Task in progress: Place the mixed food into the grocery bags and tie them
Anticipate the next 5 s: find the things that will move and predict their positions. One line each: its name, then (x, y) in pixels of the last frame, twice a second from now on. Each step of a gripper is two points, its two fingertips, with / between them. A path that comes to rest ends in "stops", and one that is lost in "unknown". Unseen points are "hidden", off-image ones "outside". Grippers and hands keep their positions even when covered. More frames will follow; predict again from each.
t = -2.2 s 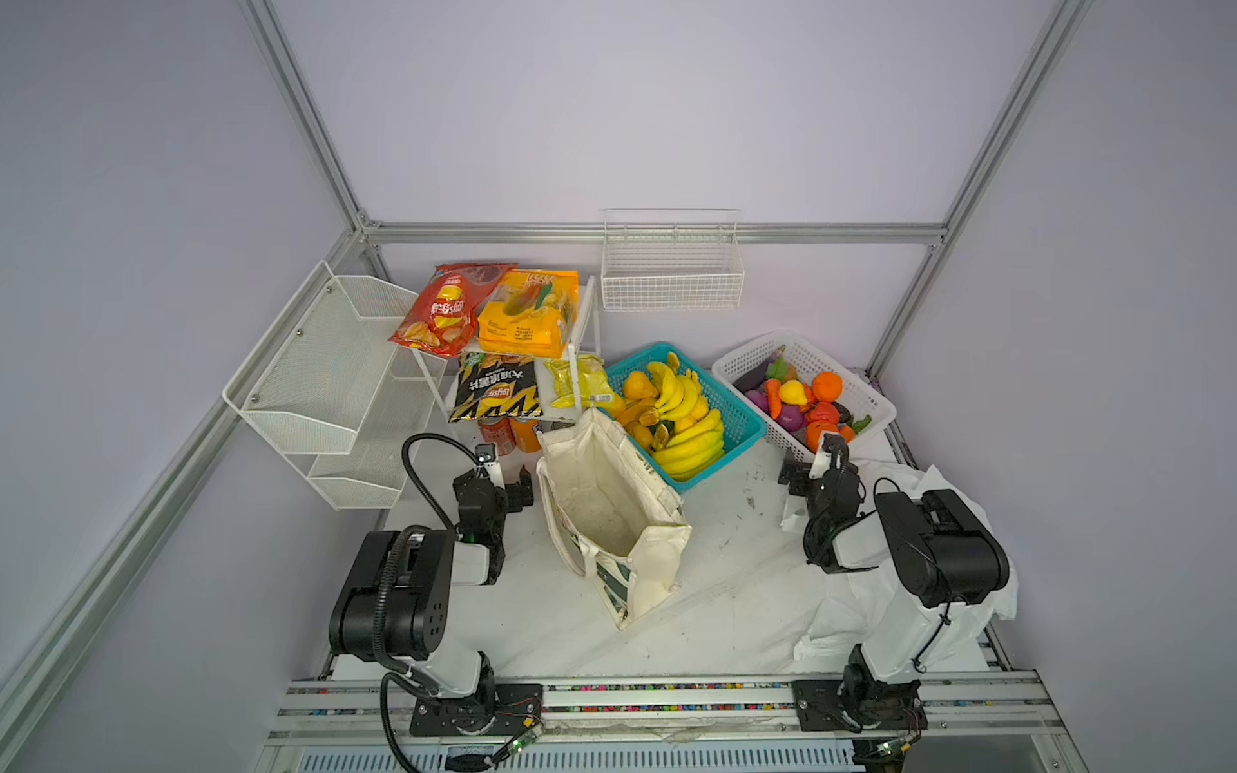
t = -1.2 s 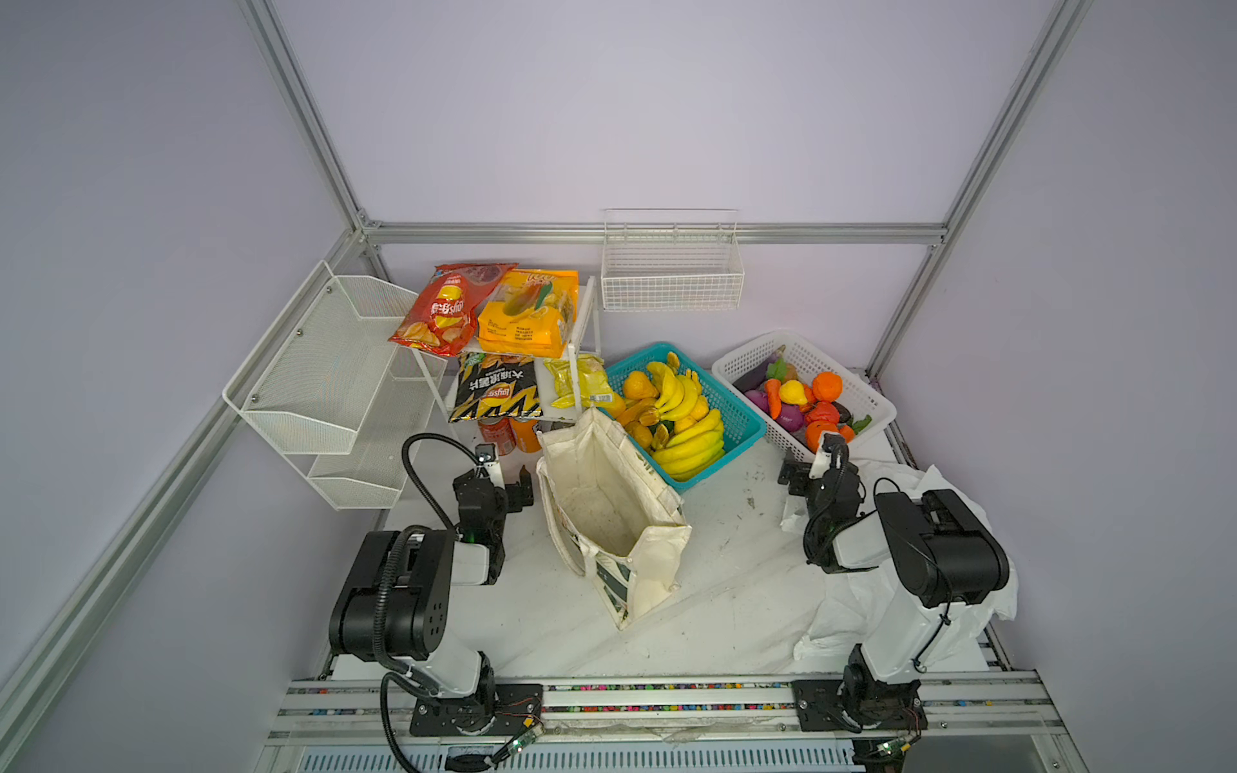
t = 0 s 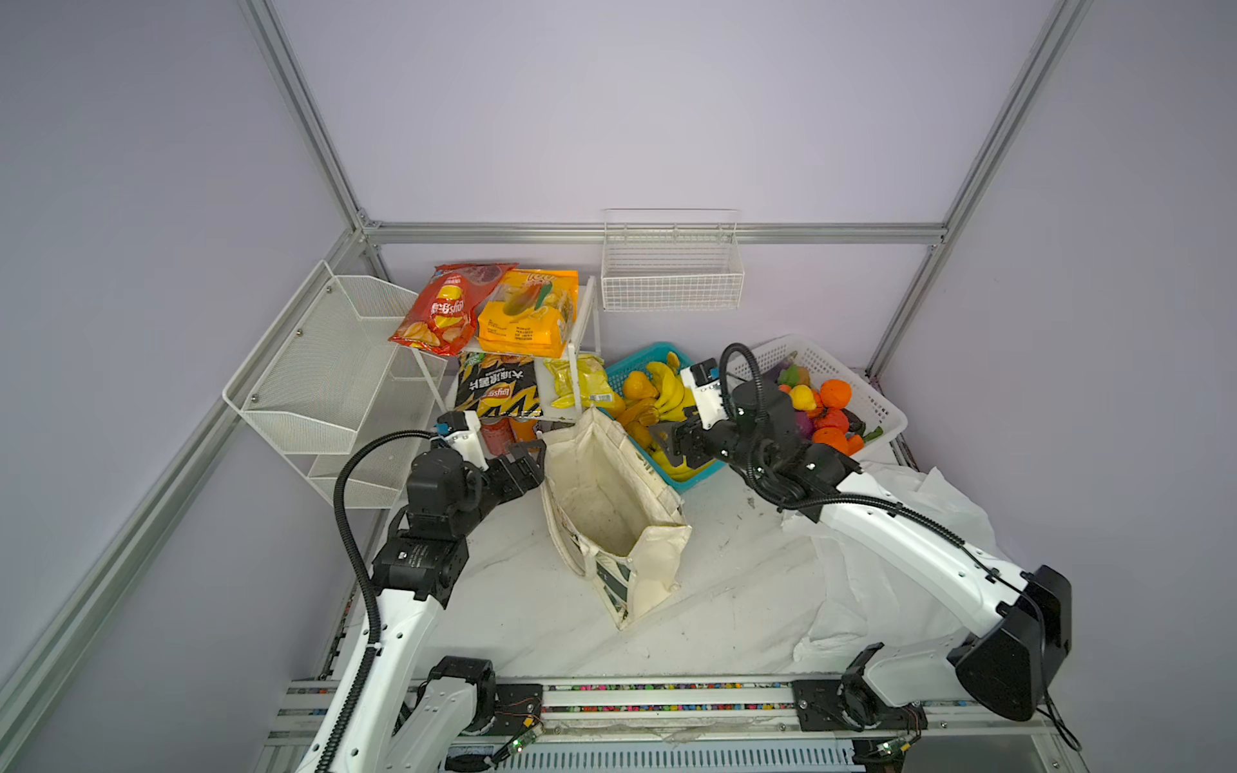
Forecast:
cream canvas tote bag: (613, 516) (613, 516) (634, 517) (645, 513) stops
black and yellow chip bag: (495, 385) (495, 385) (495, 385) (495, 385) (495, 385) (496, 385) (497, 385) (497, 387) (499, 389) (500, 392) (489, 423)
robot's left gripper: (504, 459)/(542, 444) (514, 467)/(555, 453) (506, 463)/(550, 448) (478, 439)/(525, 424) (451, 427)/(482, 400) (453, 422)/(477, 394) (464, 440)/(486, 414) (464, 440)/(485, 415) (473, 423)/(483, 410) (475, 408)/(476, 406) (461, 434)/(462, 433)
robot's right gripper: (652, 428)/(685, 411) (617, 452)/(625, 447) (660, 456)/(661, 455) (665, 452)/(667, 452) (657, 445)/(661, 444) (652, 441)/(656, 439) stops

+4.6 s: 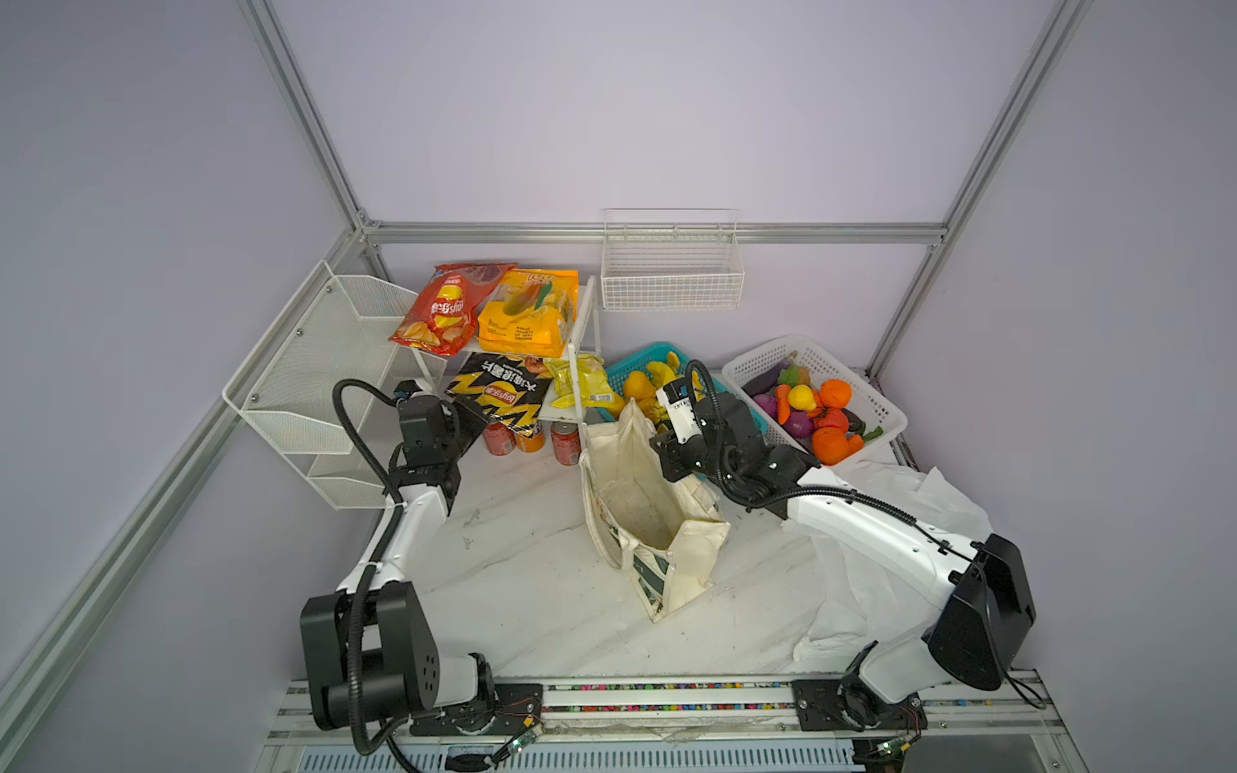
black and yellow chip bag: (501, 392) (487, 431) (477, 458) (484, 436) (505, 407) (568, 420) (630, 433) (652, 460) (642, 480) (633, 499) (628, 507)
robot's left gripper: (475, 406)/(476, 405) (457, 445)/(458, 444) (466, 447)/(467, 446) (479, 420)/(480, 420) (499, 370)/(499, 369) (613, 363)/(614, 362) (658, 388)/(659, 387) (666, 435)/(667, 435) (651, 459)/(652, 458) (619, 466)/(631, 453) (533, 416)/(576, 410)
robot's right gripper: (649, 443)/(652, 441) (647, 440)/(650, 439) (643, 435)/(646, 434) (641, 433)/(646, 430) (646, 427)/(655, 423) (649, 418)/(668, 411) (722, 382)/(747, 377) (734, 382)/(760, 377) (730, 389)/(756, 384) (709, 408)/(733, 401) (665, 450)/(689, 434)

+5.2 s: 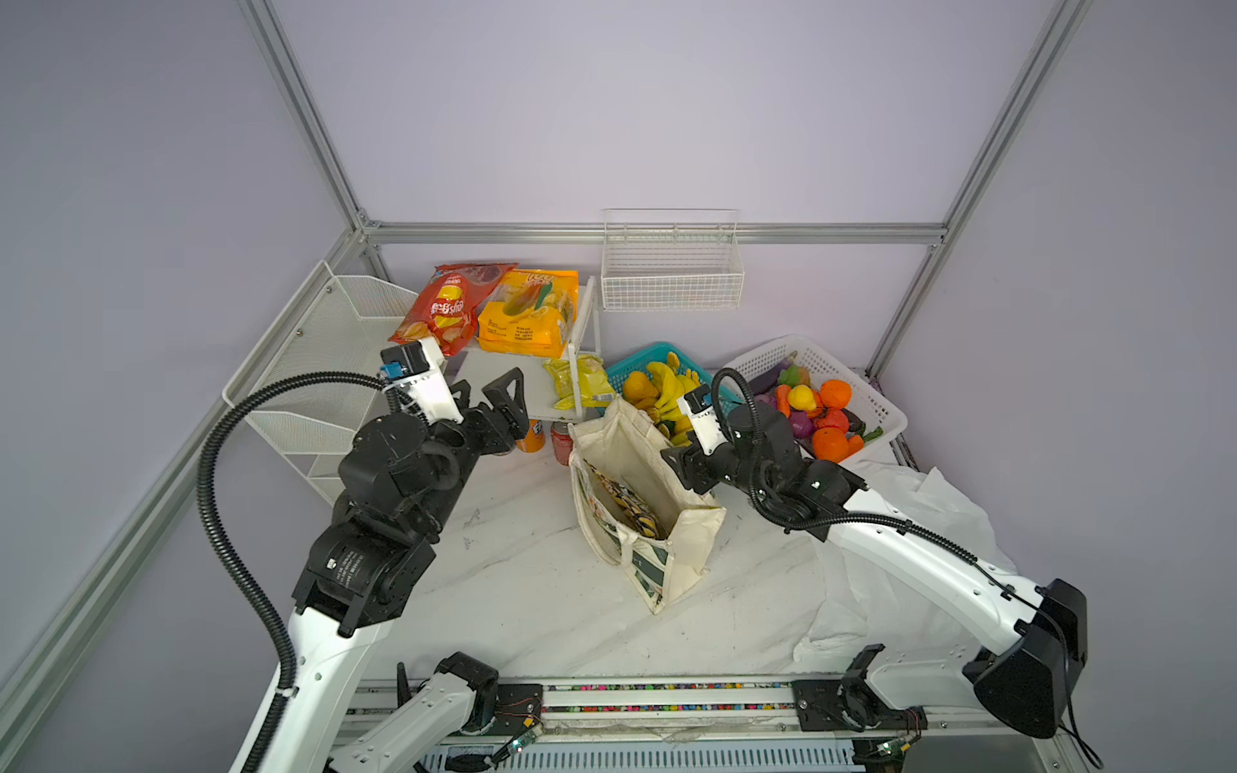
robot's left gripper: (476, 382)/(525, 373) (494, 417)/(529, 404) (535, 416)/(557, 407) (544, 418)/(561, 411) (547, 415)/(561, 409) (547, 402)/(560, 397) (551, 406)/(565, 401) (554, 404)/(568, 398) (555, 400)/(570, 394) (561, 391)/(563, 390) (545, 386)/(549, 384)

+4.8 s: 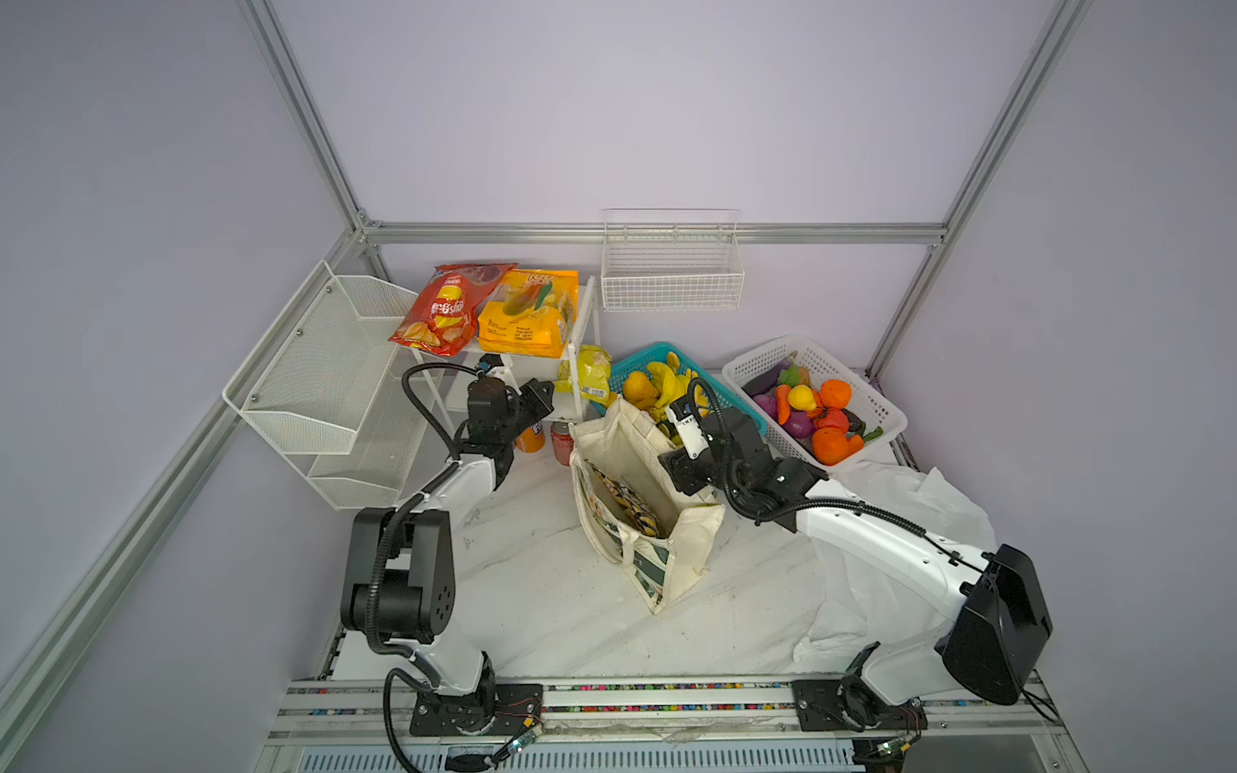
small yellow snack bag: (584, 375) (585, 375) (588, 375) (590, 375) (590, 373) (588, 371) (583, 370) (579, 369) (566, 388) (523, 415) (526, 424)
robot's left gripper: (551, 385)/(552, 384) (539, 396)/(558, 386) (544, 389)/(561, 380) (546, 384)/(563, 376) (547, 383)/(563, 374) (547, 377)/(565, 367) (549, 376)/(561, 368) (553, 372)/(555, 371) (545, 396)/(546, 395) (498, 418)/(499, 417) (490, 441)/(491, 440)
robot's right gripper: (660, 458)/(685, 442) (660, 459)/(684, 443) (659, 427)/(692, 413) (619, 365)/(651, 362) (589, 355)/(620, 356) (585, 363)/(607, 364) (584, 368)/(599, 368) (586, 371)/(600, 371) (597, 353)/(619, 351) (634, 358)/(664, 352) (671, 401)/(703, 393)

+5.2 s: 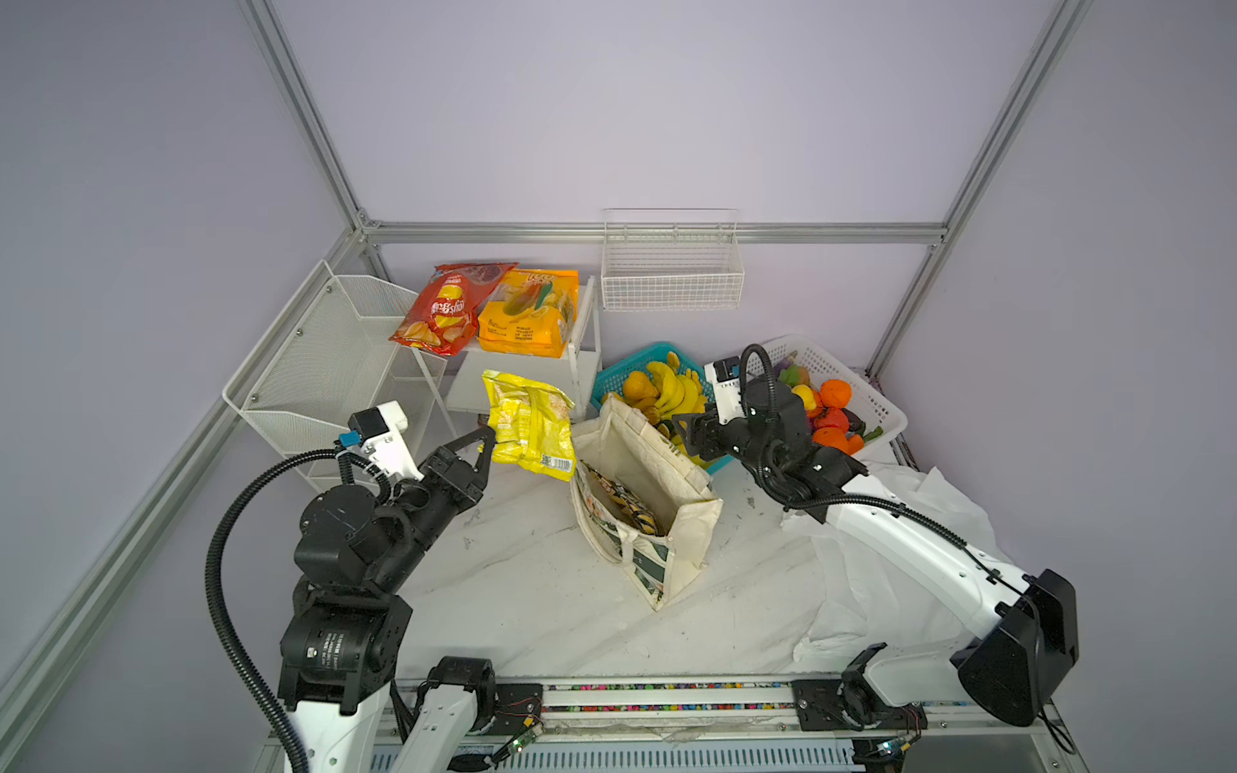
cream canvas tote bag: (644, 501) (644, 501) (644, 501) (644, 501) (642, 501) (642, 501) (622, 507) (597, 501) (568, 501) stops
black and yellow chip bag: (626, 506) (626, 506) (624, 510) (624, 510) (624, 510) (624, 510) (606, 510) (576, 498) (555, 493) stops
small yellow snack bag: (530, 425) (634, 464) (634, 473) (648, 493) (648, 495) (646, 495) (633, 501) (611, 493) (588, 497) stops
robot's left gripper: (493, 430)/(494, 429) (611, 448)/(613, 448) (619, 459)/(621, 459) (628, 464)/(659, 465) (548, 457)/(590, 452) (581, 484)/(607, 482) (568, 477)/(570, 477) (542, 461)/(544, 461) (523, 450)/(525, 450) (499, 429)/(546, 427) (505, 408)/(552, 408)
robot's right gripper: (672, 418)/(703, 407) (677, 450)/(697, 442) (678, 466)/(685, 463) (677, 458)/(679, 457) (676, 456)/(678, 456) (673, 456)/(675, 455) (647, 487)/(650, 484) (651, 477)/(669, 463) (715, 430)/(746, 425) (756, 479)/(801, 480) (781, 508)/(813, 511)

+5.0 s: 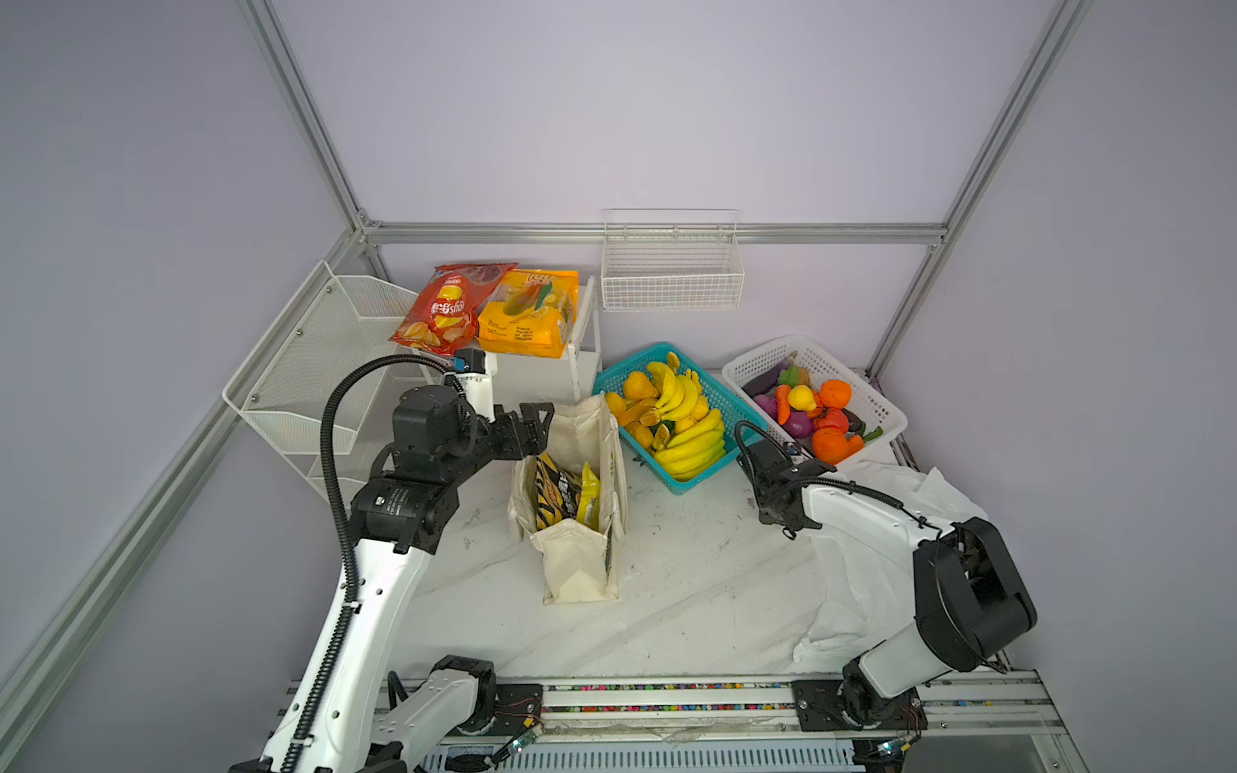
white plastic bag: (901, 566) (878, 561) (785, 526) (730, 511) (718, 507) (710, 503) (681, 488) (673, 484) (683, 483) (686, 486) (692, 499)
robot's left gripper: (505, 408)/(552, 408) (534, 402)/(576, 405) (624, 413)/(658, 436) (679, 454)/(715, 472) (676, 461)/(703, 474) (699, 469)/(700, 469) (665, 442)/(666, 442) (669, 435)/(671, 435) (671, 442)/(672, 442) (674, 445)/(676, 445) (644, 471)/(645, 471)
robot's right gripper: (781, 508)/(813, 511) (788, 493)/(789, 494) (751, 413)/(752, 413) (730, 408)/(730, 408) (730, 402)/(730, 402) (746, 395)/(747, 395) (740, 372)/(784, 367) (706, 466)/(734, 450) (682, 445)/(708, 433) (669, 415)/(702, 406) (741, 418)/(742, 418)

